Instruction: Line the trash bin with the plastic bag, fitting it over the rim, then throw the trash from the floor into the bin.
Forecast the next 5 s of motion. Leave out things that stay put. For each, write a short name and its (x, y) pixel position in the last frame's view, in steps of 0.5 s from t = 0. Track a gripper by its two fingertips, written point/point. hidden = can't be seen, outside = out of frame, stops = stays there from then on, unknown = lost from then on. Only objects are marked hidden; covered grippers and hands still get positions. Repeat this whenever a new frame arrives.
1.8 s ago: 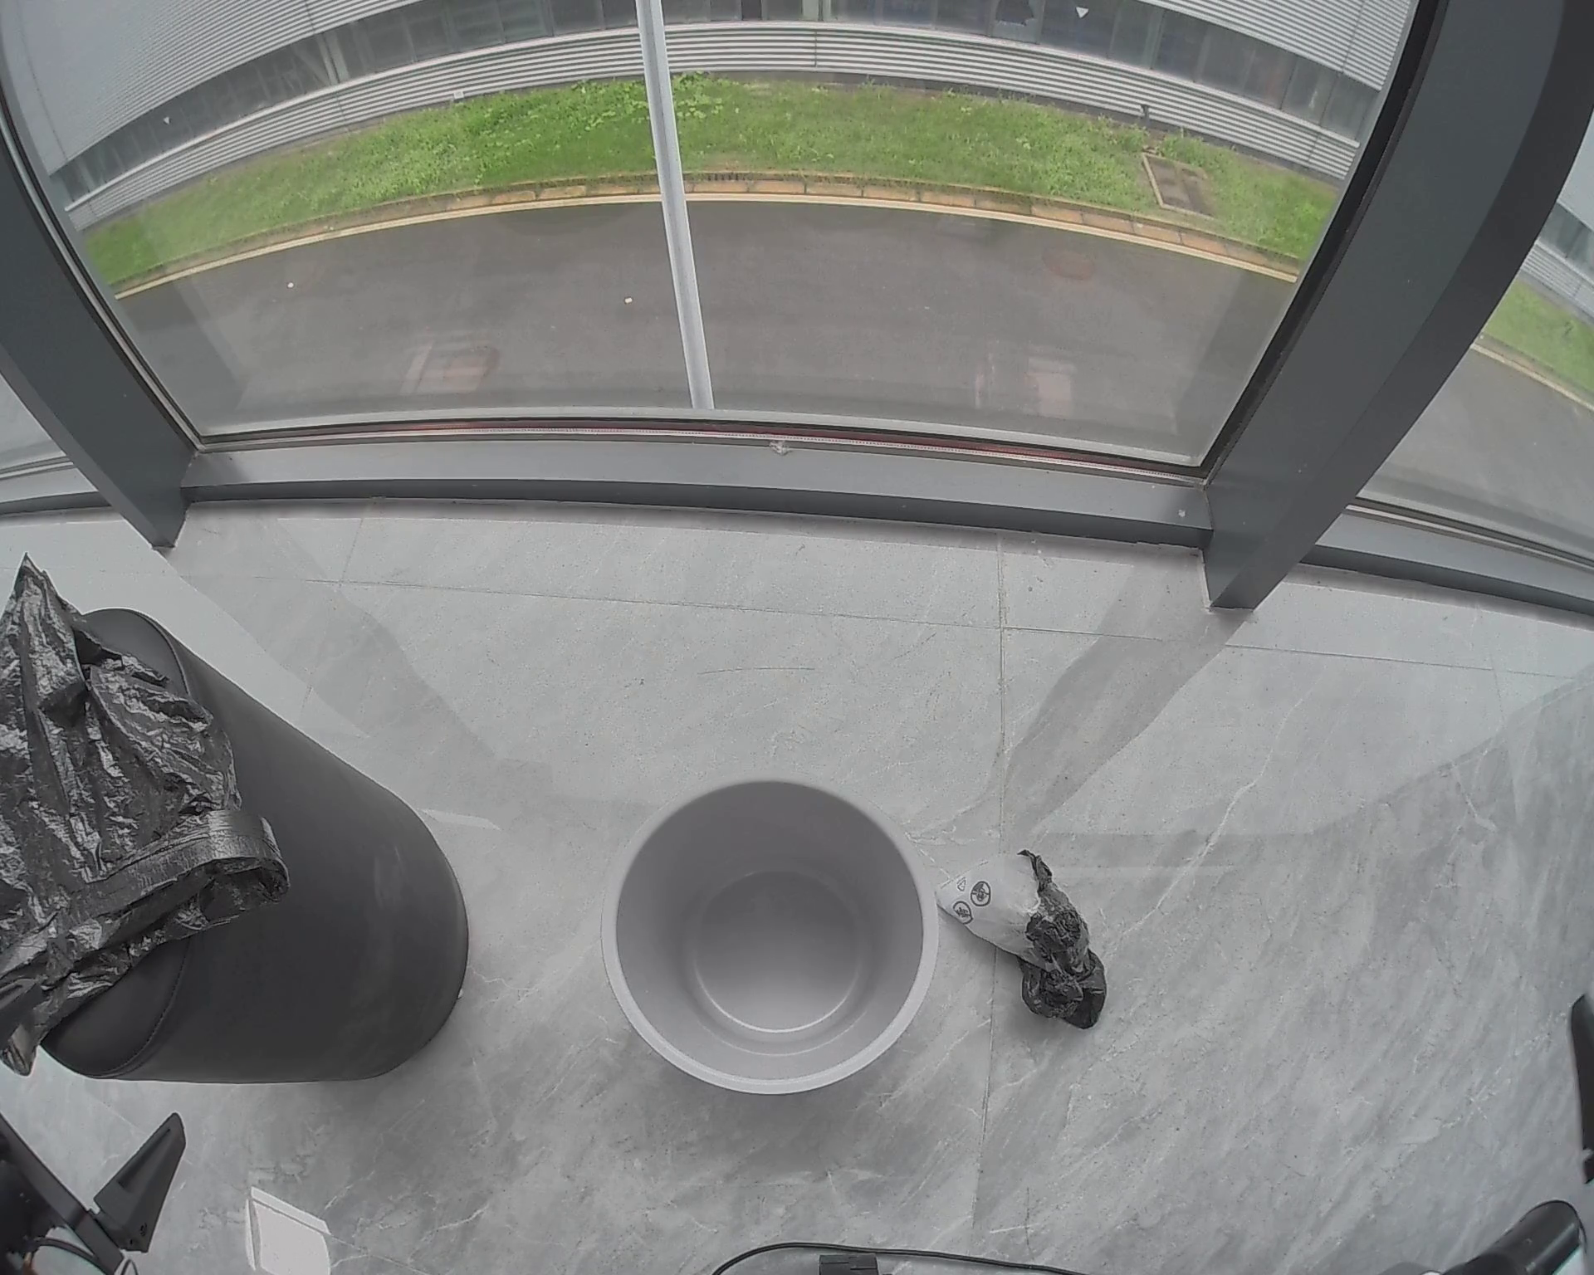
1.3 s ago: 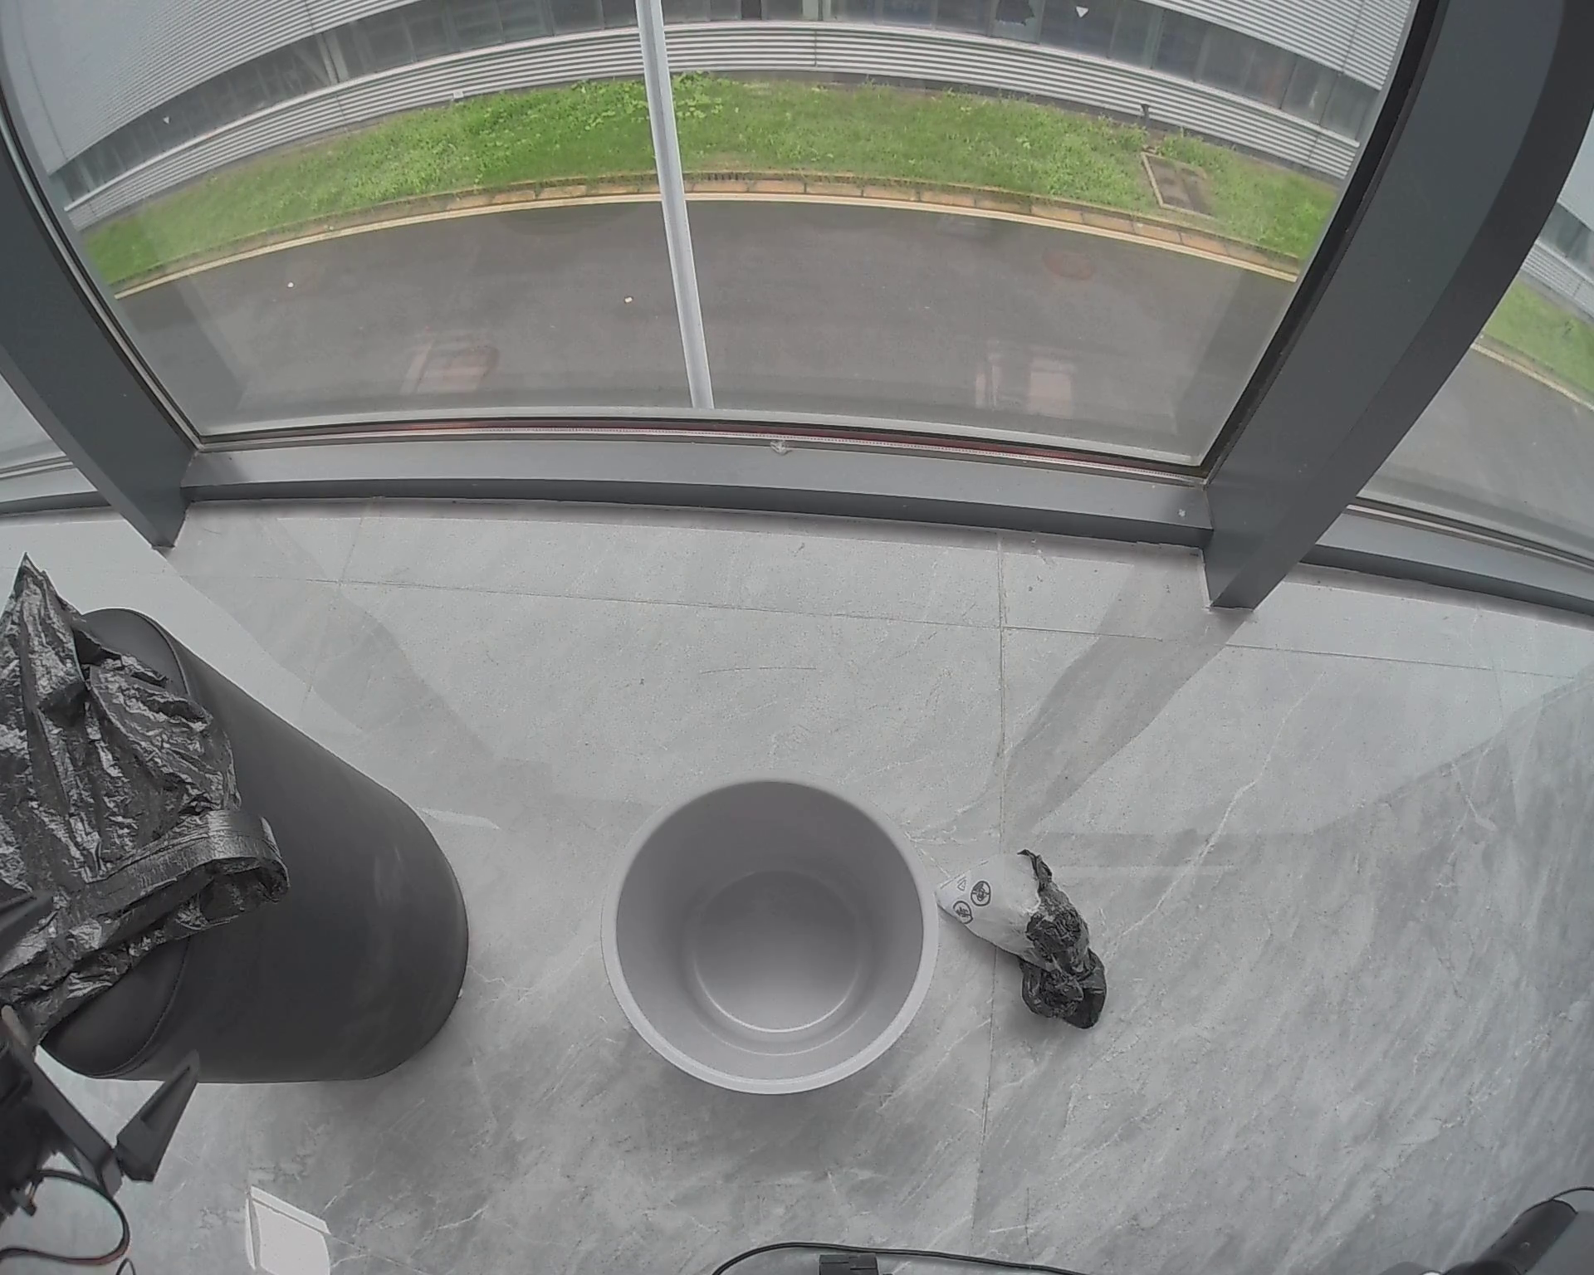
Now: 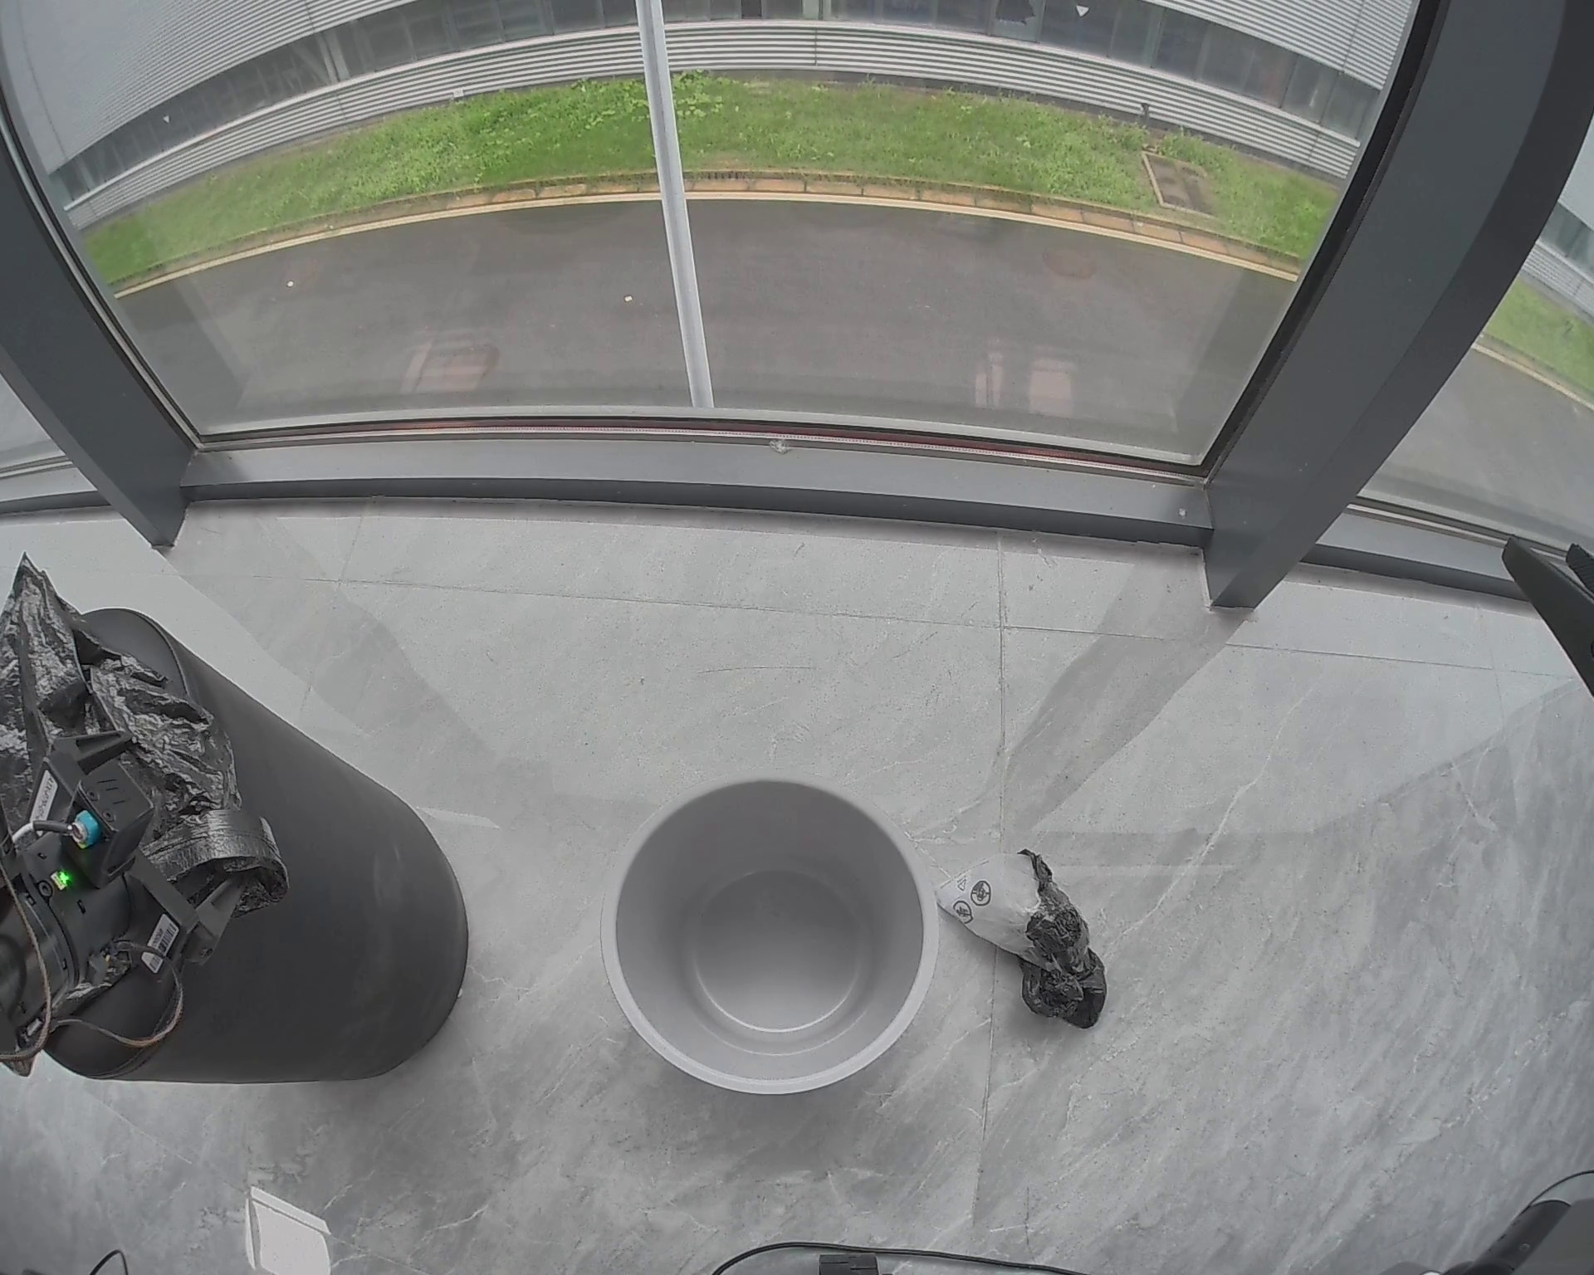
black plastic bin liner: (105, 812) (105, 812) (95, 792) (204, 748) (412, 652) (604, 528) (565, 498) (557, 498) (541, 496) (522, 493) (548, 523)
robot's left gripper: (134, 748)/(242, 871) (153, 759)/(224, 837) (189, 761)/(194, 763) (189, 626)/(193, 622) (379, 347)/(383, 338) (535, 293)/(540, 284) (552, 296)/(558, 287) (530, 279)/(535, 269) (506, 268)/(511, 258) (480, 264)/(485, 253) (488, 272)/(492, 262)
robot's right gripper: (1517, 544)/(1575, 553) (1519, 544)/(1576, 553) (1519, 544)/(1577, 553) (1478, 489)/(1545, 545) (1094, 569)/(1239, 590) (779, 740)/(972, 697) (677, 863)/(858, 802) (645, 877)/(814, 809) (634, 848)/(795, 787) (621, 854)/(776, 796) (734, 888)/(741, 885)

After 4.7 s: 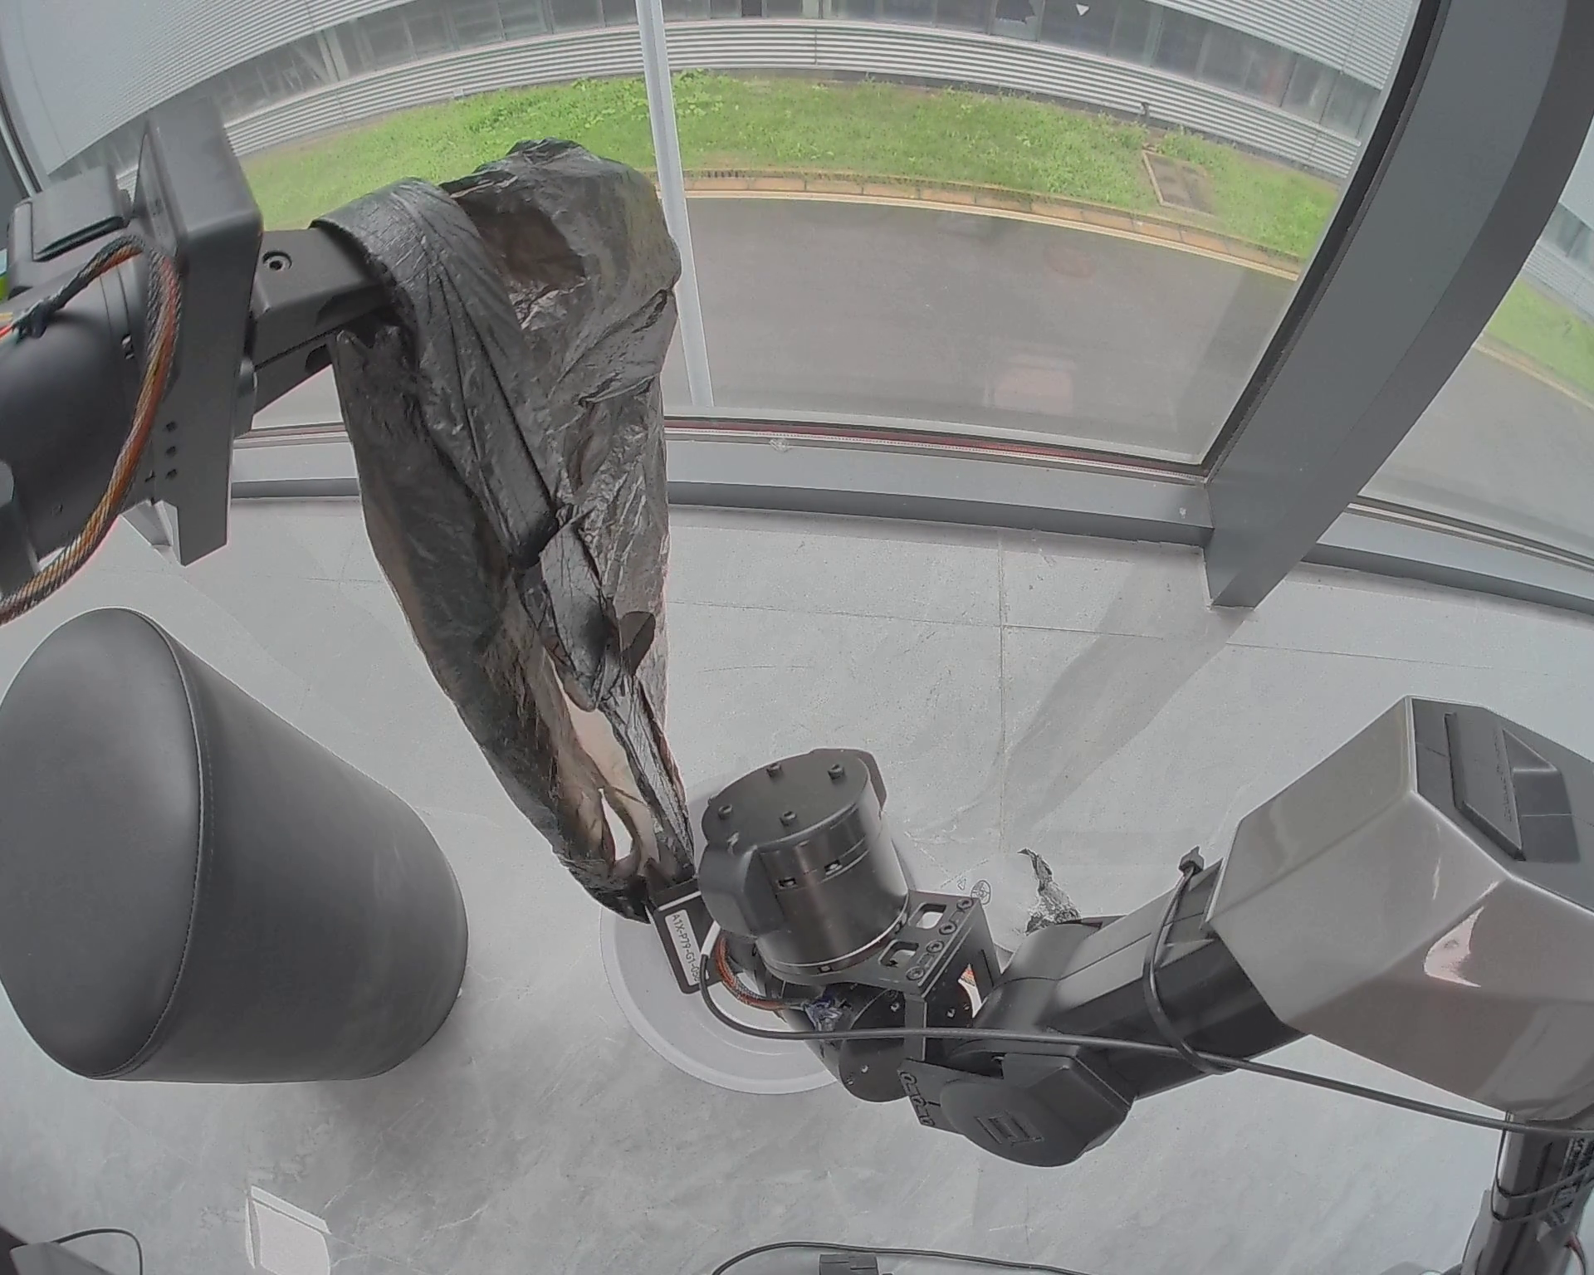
black plastic bin liner: (518, 493) (568, 543) (643, 745) (717, 946) (739, 995) (774, 1040) (760, 1007) (760, 960) (757, 908) (770, 878) (814, 864)
robot's left gripper: (480, 267)/(485, 257) (486, 303)/(490, 293) (497, 577)/(501, 570) (545, 795)/(549, 790) (578, 901)/(582, 896) (596, 923)/(600, 918) (637, 869)/(641, 864) (663, 812)/(665, 808) (659, 784)/(662, 779) (686, 746)/(689, 742) (748, 751)/(751, 747)
robot's right gripper: (657, 865)/(760, 825) (761, 925)/(768, 921) (855, 1050)/(861, 1045) (873, 1121)/(878, 1117) (893, 1189)/(897, 1184) (951, 1228)/(954, 1222) (894, 1139)/(898, 1135) (862, 1031)/(866, 1028) (836, 930)/(840, 927) (853, 871)/(857, 870) (907, 819)/(912, 817)

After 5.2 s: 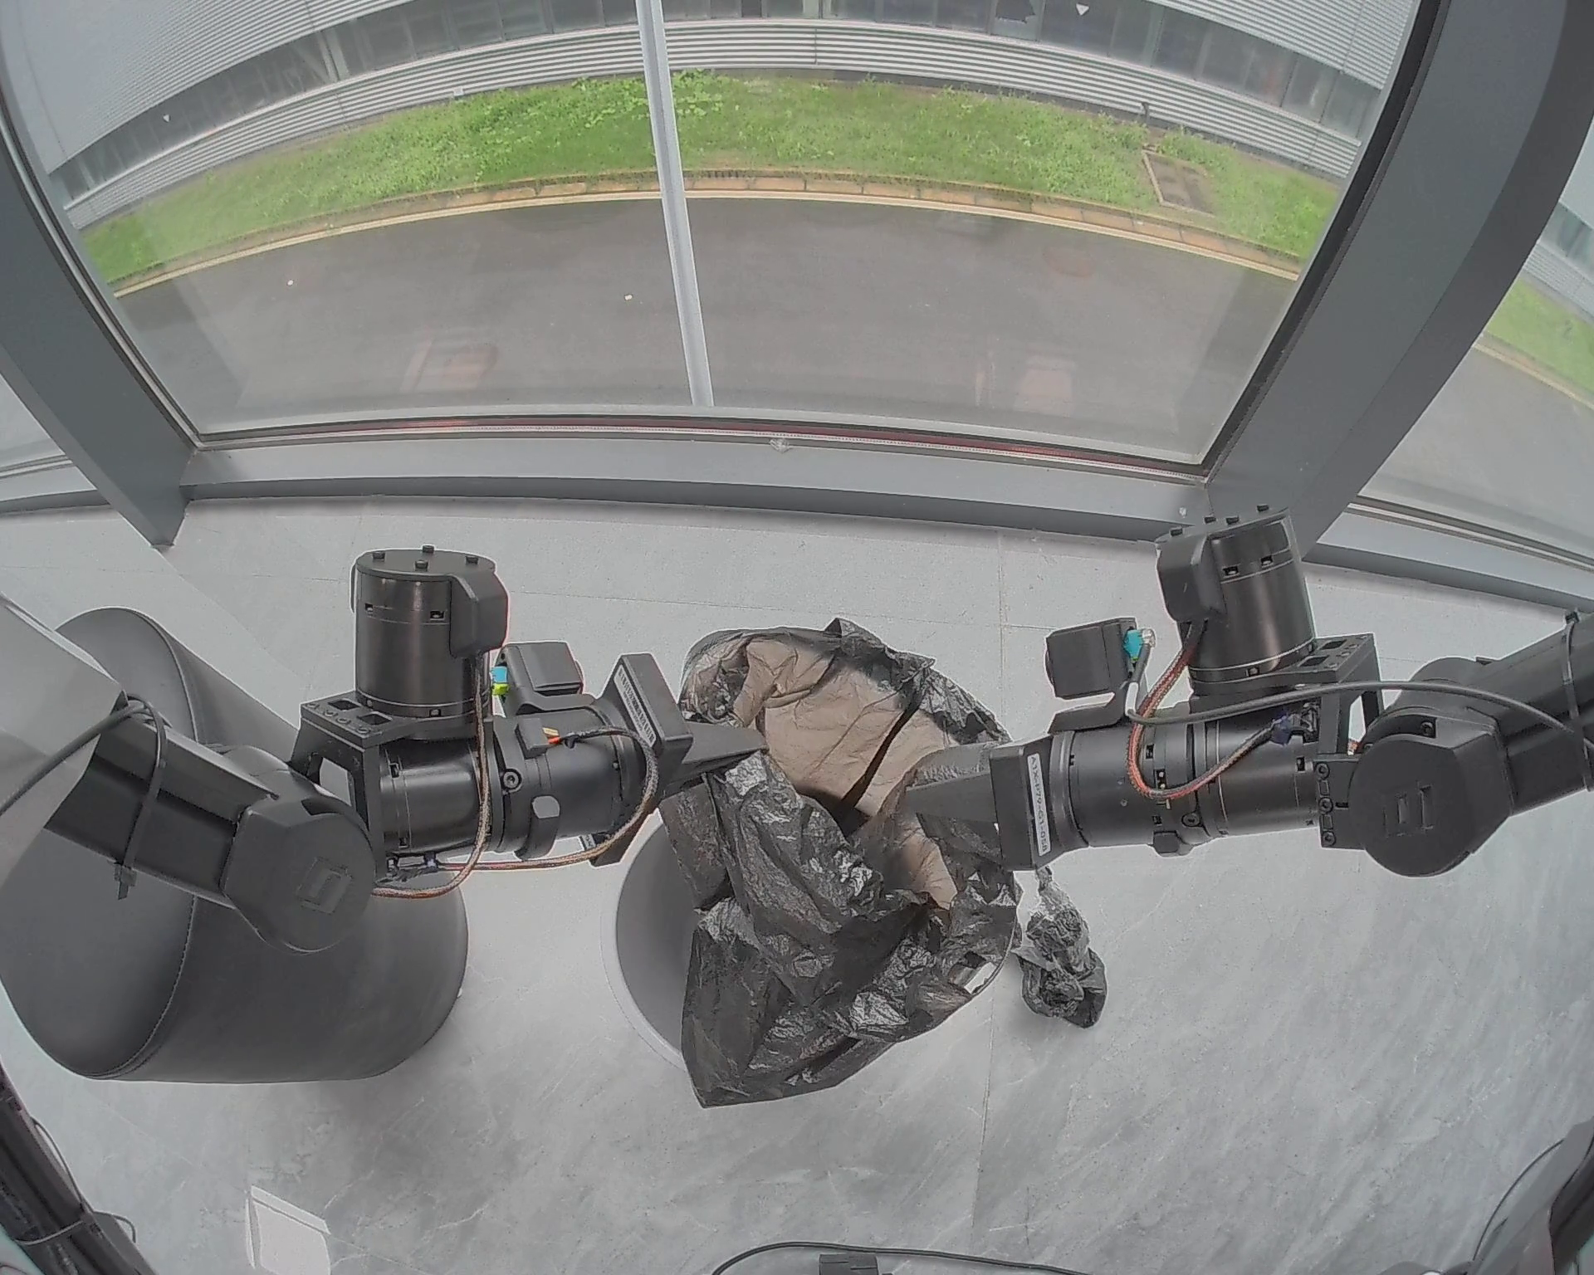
black plastic bin liner: (837, 859) (837, 833) (837, 807) (817, 827) (789, 854) (760, 891) (752, 937) (770, 956) (790, 957) stops
robot's left gripper: (761, 754)/(764, 749) (766, 725)/(769, 720) (764, 676)/(767, 672) (744, 698)/(748, 694) (697, 773)/(700, 769) (628, 814)/(631, 810) (640, 935)/(643, 931) stops
robot's right gripper: (915, 799)/(920, 797) (919, 767)/(923, 766) (918, 775)/(922, 773) (904, 759)/(909, 758) (821, 884)/(826, 881) (793, 924)/(798, 921) (826, 956)/(831, 954) (868, 973)/(873, 971) (937, 980)/(942, 977) (919, 1011)/(999, 966) (879, 914)/(989, 861)

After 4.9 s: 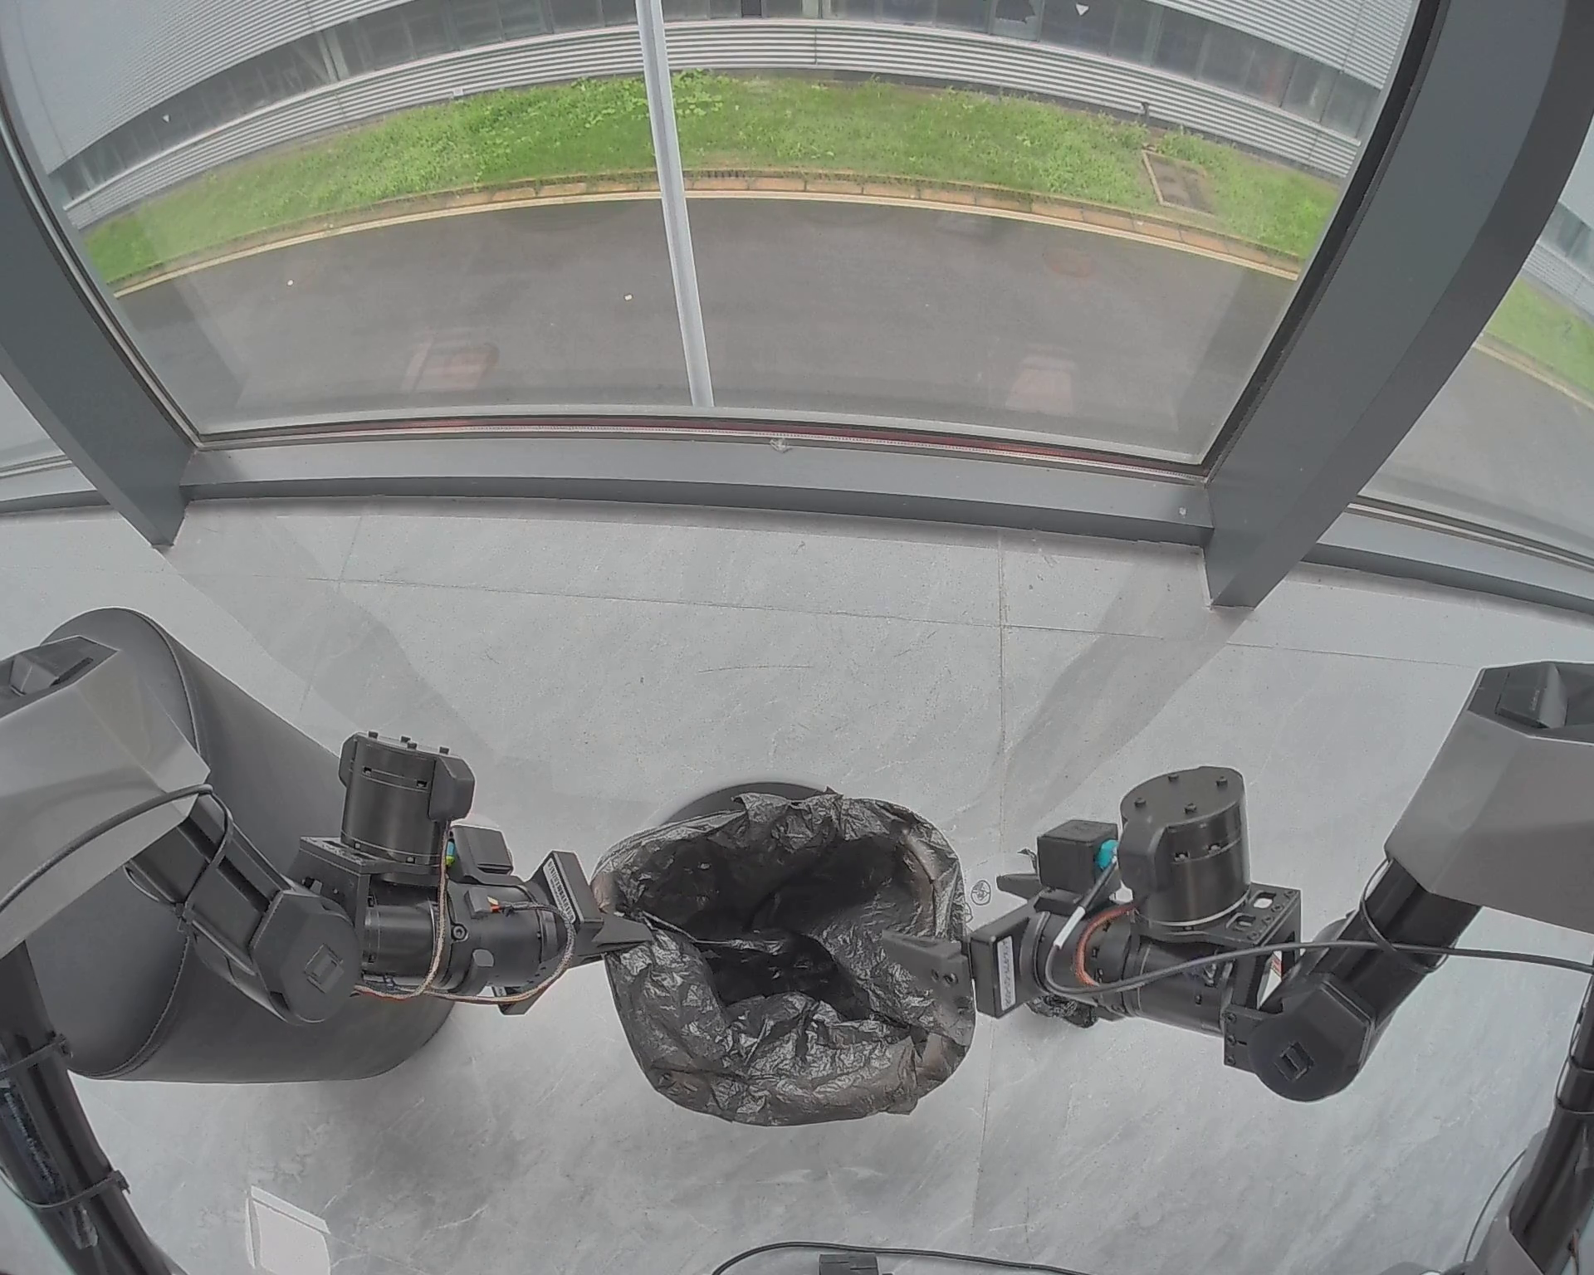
black plastic bin liner: (787, 956) (787, 952) (787, 947) (777, 940) (771, 937) (773, 932) (777, 926) (761, 925) stops
robot's left gripper: (647, 943)/(651, 940) (645, 925)/(648, 921) (645, 921)/(648, 918) (617, 910)/(620, 908) (606, 906)/(609, 903) (595, 914)/(621, 891) (571, 930)/(647, 864) (526, 906)/(619, 868) (523, 918)/(616, 884) (528, 915)/(622, 874) (520, 897)/(612, 852)
robot's right gripper: (891, 938)/(1000, 884) (826, 846)/(939, 801) (804, 807)/(917, 768) (798, 771)/(912, 737) (799, 770)/(913, 736) (803, 767)/(917, 733) (804, 763)/(917, 730) (803, 765)/(916, 732) (801, 764)/(914, 732) (803, 764)/(917, 732) (827, 753)/(938, 724)

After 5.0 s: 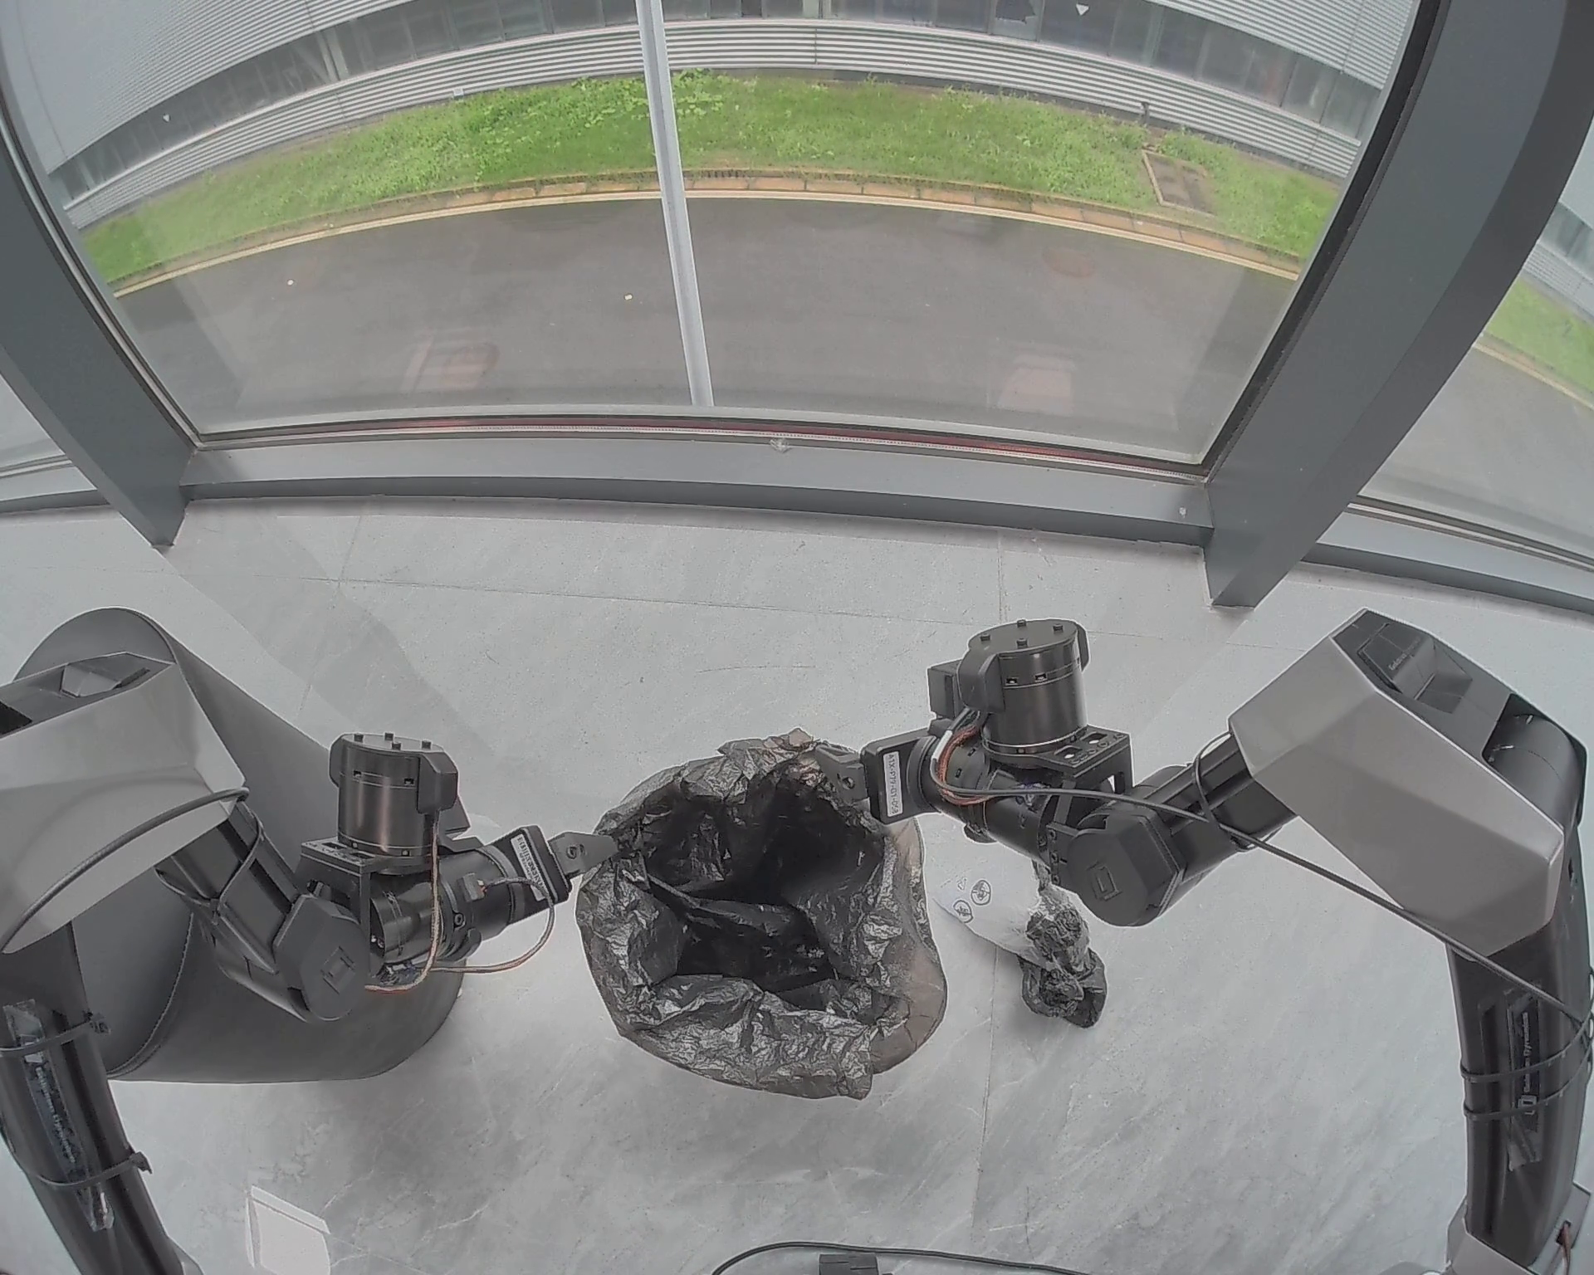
round gray trash bin: (750, 919) (750, 919) (750, 919) (758, 918) (780, 915) stops
robot's left gripper: (520, 897)/(612, 852) (520, 945)/(615, 904) (532, 983)/(631, 947) (547, 985)/(644, 951) (549, 990)/(646, 956) (549, 990)/(645, 955) (546, 976)/(640, 935) (410, 864)/(513, 818) (194, 967)/(294, 952) (146, 1120)/(227, 1134) (134, 1127)/(212, 1153)
robot's right gripper: (827, 753)/(938, 724) (837, 807)/(951, 772) (866, 883)/(983, 836) (920, 891)/(1031, 851) (940, 905)/(1051, 863) (971, 933)/(1082, 887) (984, 911)/(1095, 869) (1026, 806)/(1132, 780) (1013, 785)/(1118, 758) (927, 761)/(1037, 731) (939, 792)/(1041, 766)

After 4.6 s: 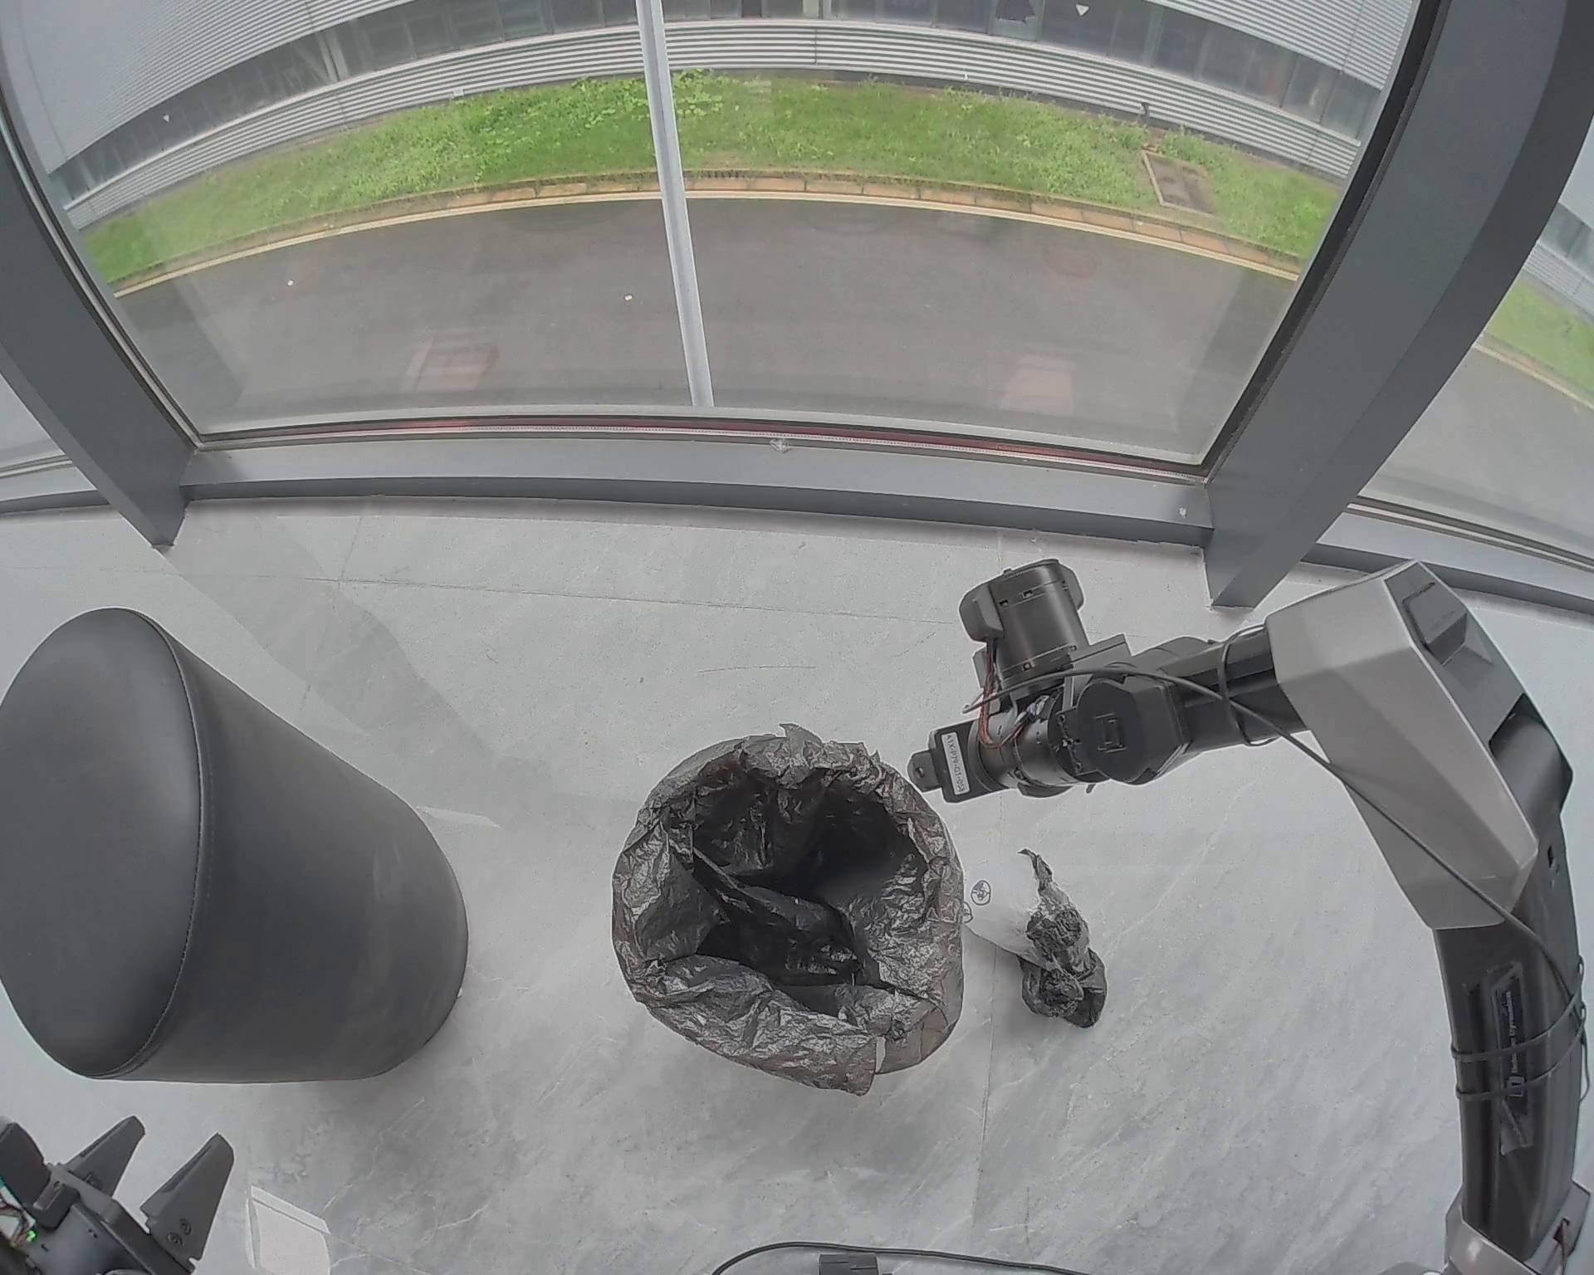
crumpled black and white plastic trash: (1034, 936) (1034, 936) (1034, 936) (1034, 936) (1035, 939) (1044, 943) (1054, 867) (1041, 642) (804, 709) (682, 777) (724, 851)
robot's right gripper: (919, 773)/(1028, 743) (947, 797)/(1048, 772) (982, 841)/(1080, 810) (983, 883)/(1078, 850) (989, 906)/(1072, 877) (1030, 908)/(1035, 907) (1047, 832)/(1052, 830) (1047, 600)/(1055, 599) (792, 637)/(802, 636) (675, 764)/(685, 762) (701, 792)/(710, 789)

